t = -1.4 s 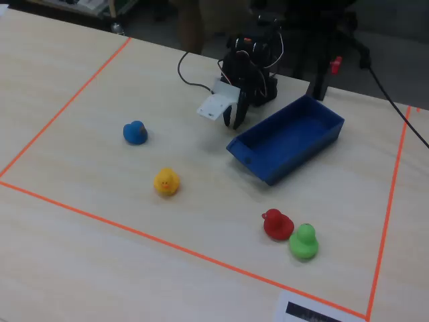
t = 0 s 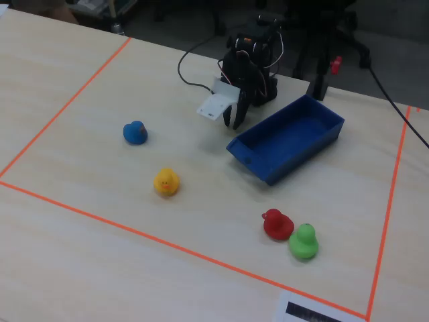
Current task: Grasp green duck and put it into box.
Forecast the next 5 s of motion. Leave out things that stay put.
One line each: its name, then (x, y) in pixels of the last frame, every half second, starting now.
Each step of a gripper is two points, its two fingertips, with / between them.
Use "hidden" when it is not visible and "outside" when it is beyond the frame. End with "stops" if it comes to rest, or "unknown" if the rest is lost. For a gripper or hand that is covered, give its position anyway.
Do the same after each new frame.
gripper: (229, 129)/(232, 130) (231, 129)/(234, 130) (226, 127)/(228, 128) (226, 104)/(248, 110) (254, 140)/(281, 143) (276, 188)/(304, 192) (296, 208)/(326, 212) (298, 219)/(328, 222) (300, 226)/(331, 228) (292, 234)/(321, 238) (292, 236)/(318, 240)

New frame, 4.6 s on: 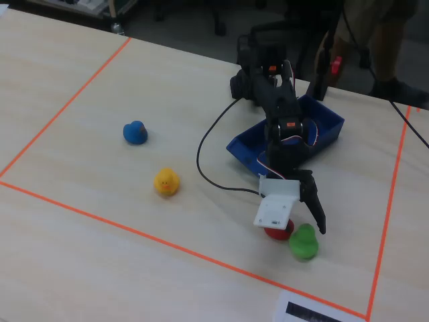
green duck: (304, 242) (302, 242) (309, 221) (316, 191) (316, 135) (291, 112) (285, 123) (281, 133) (280, 137) stops
gripper: (290, 234)/(320, 238) (292, 237)/(314, 240) (295, 232)/(300, 232) (316, 192)/(321, 192) (316, 129)/(321, 129) (286, 108)/(290, 108) (278, 115)/(285, 116) (273, 117)/(278, 118) (234, 100)/(234, 100) (222, 126)/(222, 126) (229, 133)/(229, 133)

